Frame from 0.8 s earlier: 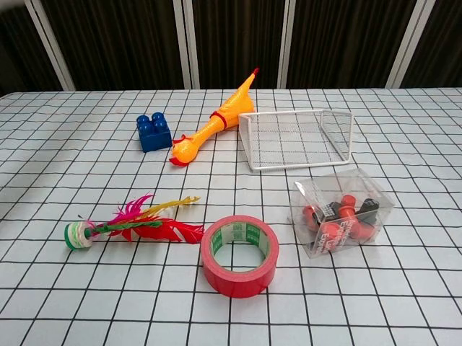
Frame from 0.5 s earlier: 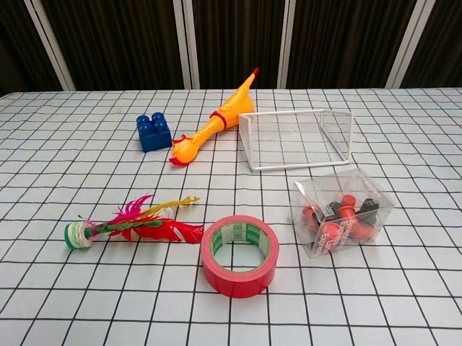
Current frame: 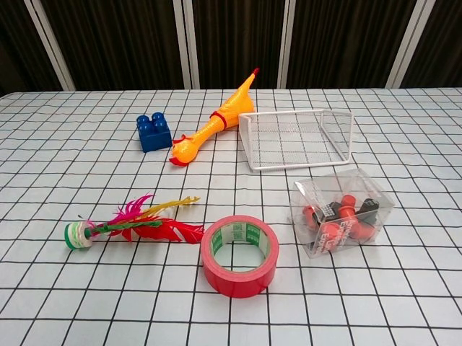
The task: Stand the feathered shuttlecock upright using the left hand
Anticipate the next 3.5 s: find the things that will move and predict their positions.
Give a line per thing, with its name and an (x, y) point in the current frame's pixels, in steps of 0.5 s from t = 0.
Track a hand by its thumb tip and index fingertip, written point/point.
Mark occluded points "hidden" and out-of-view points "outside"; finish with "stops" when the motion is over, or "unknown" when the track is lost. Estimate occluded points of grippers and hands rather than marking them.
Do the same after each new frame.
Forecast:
multicolored feathered shuttlecock: (131, 225) (131, 225) (131, 225) (133, 223) (142, 177) (108, 177) (118, 179) (106, 183)
silver and black robot hand: outside (108, 237)/(119, 212) (137, 229)/(143, 215) (140, 218)/(141, 214) (121, 176)/(123, 165) (98, 167)/(100, 159) (94, 185)/(98, 172) (74, 208)/(100, 102)

